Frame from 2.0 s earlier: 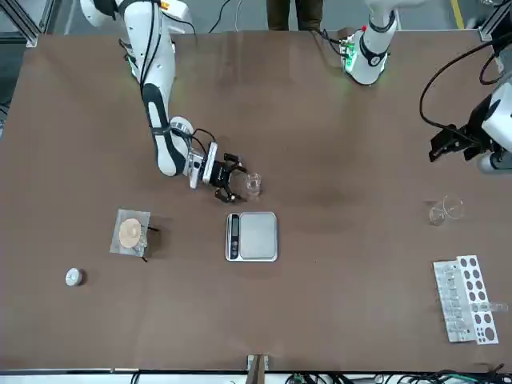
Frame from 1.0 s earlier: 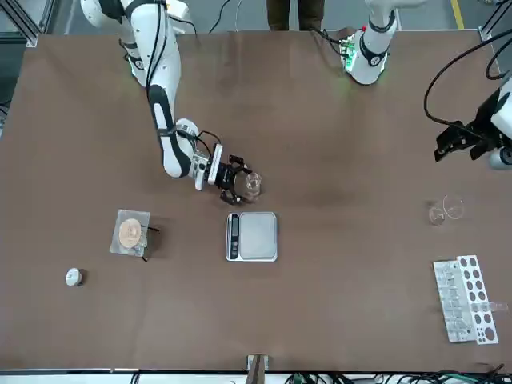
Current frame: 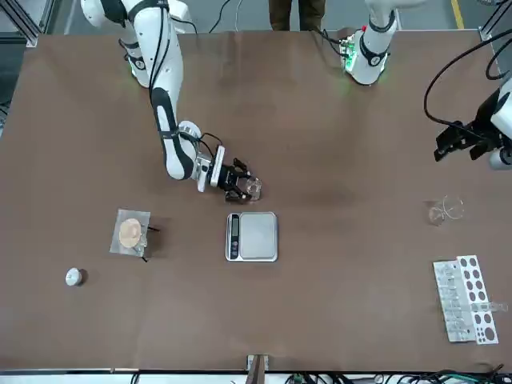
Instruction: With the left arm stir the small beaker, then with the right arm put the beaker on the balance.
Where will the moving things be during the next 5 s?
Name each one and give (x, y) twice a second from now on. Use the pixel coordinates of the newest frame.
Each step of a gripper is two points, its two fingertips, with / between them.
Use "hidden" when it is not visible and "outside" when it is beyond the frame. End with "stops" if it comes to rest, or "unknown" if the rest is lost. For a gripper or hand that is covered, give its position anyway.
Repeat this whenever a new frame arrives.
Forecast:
small glass beaker: (254, 188) (254, 188) (256, 184) (255, 193) (254, 202) (252, 210) (251, 218) (250, 226) (249, 232) stops
left gripper: (255, 179)/(251, 197) (255, 179)/(251, 197) (258, 175)/(254, 194) (256, 183)/(252, 203) (253, 191)/(250, 212) (251, 198)/(248, 221) (252, 207)/(247, 228) (252, 215)/(246, 236) (251, 221)/(245, 241) (251, 218)/(237, 249) (251, 216)/(235, 251)

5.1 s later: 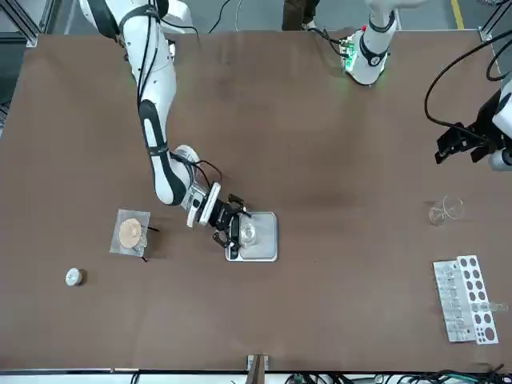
left gripper: (251, 216)/(235, 251) (248, 212)/(231, 245) (246, 208)/(227, 239) (242, 208)/(224, 237) (238, 207)/(219, 236) (233, 211)/(212, 237) (231, 214)/(209, 238) (228, 214)/(206, 234) (222, 218)/(201, 234) (208, 211)/(185, 228) (185, 200)/(157, 214)

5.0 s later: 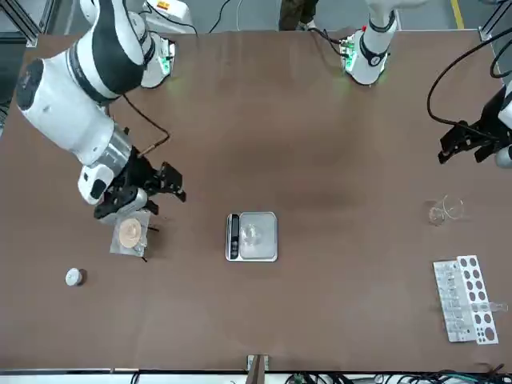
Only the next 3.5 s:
left gripper: (185, 200)/(157, 214) (149, 194)/(118, 203) (129, 176)/(95, 181) (95, 158)/(60, 161) (65, 137)/(28, 137) (42, 136)/(6, 131) (48, 139)/(12, 134) (50, 138)/(14, 133)

